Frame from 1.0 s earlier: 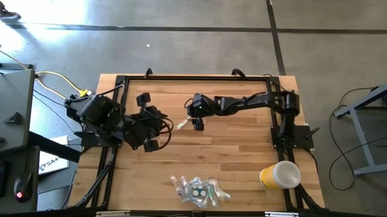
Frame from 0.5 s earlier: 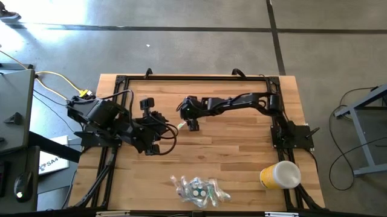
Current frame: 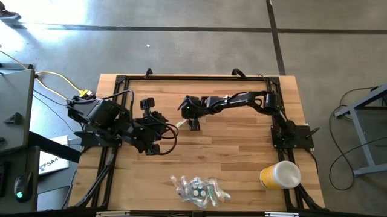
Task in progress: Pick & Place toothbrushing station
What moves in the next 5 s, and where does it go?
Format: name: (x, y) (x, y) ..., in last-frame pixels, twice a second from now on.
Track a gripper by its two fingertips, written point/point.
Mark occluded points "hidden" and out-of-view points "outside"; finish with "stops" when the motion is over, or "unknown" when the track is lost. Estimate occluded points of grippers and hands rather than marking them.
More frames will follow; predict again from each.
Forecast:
wrapped green and white toothbrush: (187, 119) (191, 122) (195, 125) (205, 130) (237, 148) (232, 157) (211, 172) (209, 186) stops
robot's left gripper: (168, 121)/(169, 128) (168, 121)/(169, 129) (167, 127)/(168, 134) (167, 128)/(167, 136) (167, 126)/(168, 134) (168, 124)/(169, 131) (168, 128)/(169, 135) (175, 137)/(176, 144) (178, 162)/(177, 169) (177, 172)/(177, 180) (179, 173)/(178, 180)
robot's right gripper: (190, 121)/(190, 112) (194, 122)/(193, 119) (192, 118)/(192, 117) (206, 130)/(206, 130) (237, 158)/(237, 157) (231, 160)/(231, 160) (213, 176)/(213, 176) (211, 186)/(211, 186) (208, 187)/(208, 186) (207, 186)/(207, 185) (210, 184)/(210, 183)

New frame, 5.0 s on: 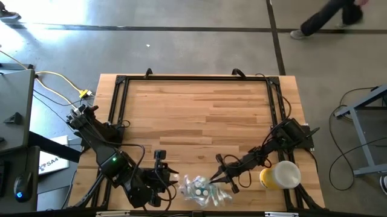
robot's left gripper: (179, 173)/(178, 180) (179, 173)/(178, 180) (174, 168)/(173, 175) (139, 121)/(139, 121) (132, 122)/(132, 122) (139, 137)/(139, 137) (145, 149)/(145, 149) (141, 158)/(141, 158) (142, 157)/(142, 157) stops
robot's right gripper: (210, 183)/(210, 182) (214, 182)/(211, 175) (225, 173)/(223, 165) (246, 149)/(246, 148) (241, 144)/(240, 144) (236, 139)/(236, 139) (237, 143)/(237, 143) (238, 146)/(238, 146) (240, 150)/(240, 150) (242, 140)/(242, 140) (244, 138)/(244, 138)

